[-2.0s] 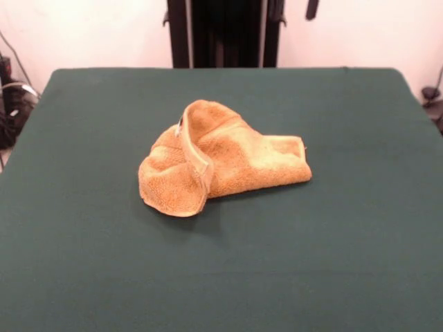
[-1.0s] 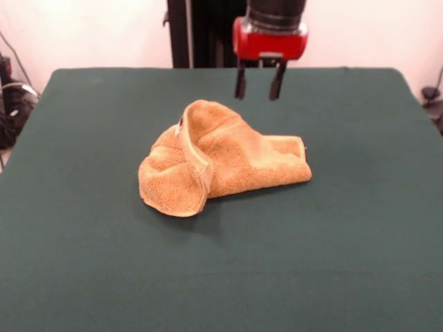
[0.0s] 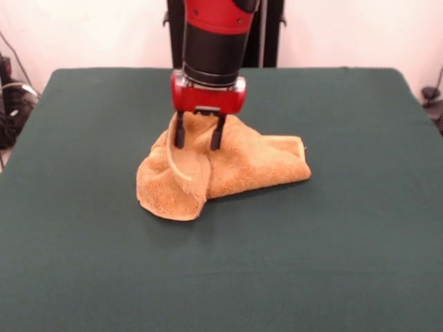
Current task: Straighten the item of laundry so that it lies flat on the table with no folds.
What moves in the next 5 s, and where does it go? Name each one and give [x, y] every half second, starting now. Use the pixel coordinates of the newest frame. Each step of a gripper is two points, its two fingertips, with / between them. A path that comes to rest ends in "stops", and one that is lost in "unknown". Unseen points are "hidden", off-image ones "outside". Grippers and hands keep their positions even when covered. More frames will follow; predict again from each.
gripper: [212, 151]/[186, 149] [199, 148]/[170, 145] [176, 135]/[144, 130] [150, 148]/[119, 143] [160, 159]/[132, 157] [193, 140]/[166, 141] [201, 139]/[174, 140] [204, 139]/[177, 140] [214, 144]/[186, 145] [233, 144]/[205, 147] [236, 154]/[209, 156]

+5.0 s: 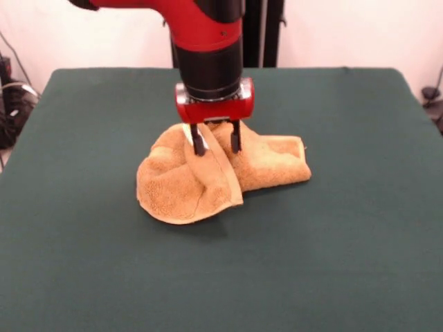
orange towel: [214, 167] [213, 170] [211, 173] [210, 174] [210, 176] [213, 178] [220, 184] [221, 185] [222, 186] [228, 189] [237, 199]
gripper: [236, 153]/[209, 155] [230, 172]/[205, 174] [208, 180]/[207, 180] [205, 182]/[205, 182] [208, 184]/[208, 184] [218, 191]/[218, 191] [234, 199]/[234, 199] [235, 202]/[235, 202] [235, 202]/[235, 202] [241, 205]/[241, 205] [267, 220]/[267, 220]

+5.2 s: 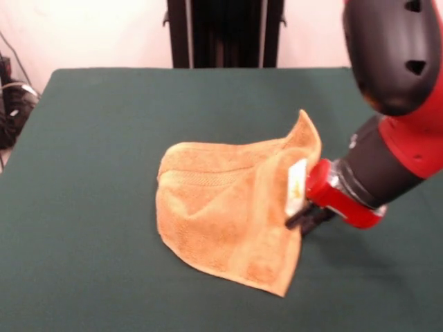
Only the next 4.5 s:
orange towel: [241, 203] [275, 212] [293, 218] [301, 220] [310, 221] [325, 223] [339, 221] [347, 220] stops
gripper: [292, 232]/[292, 232] [351, 249]/[351, 249] [377, 256]/[377, 256] [382, 257]/[382, 257] [400, 257]/[400, 257] [429, 254]/[429, 254] outside outside outside outside

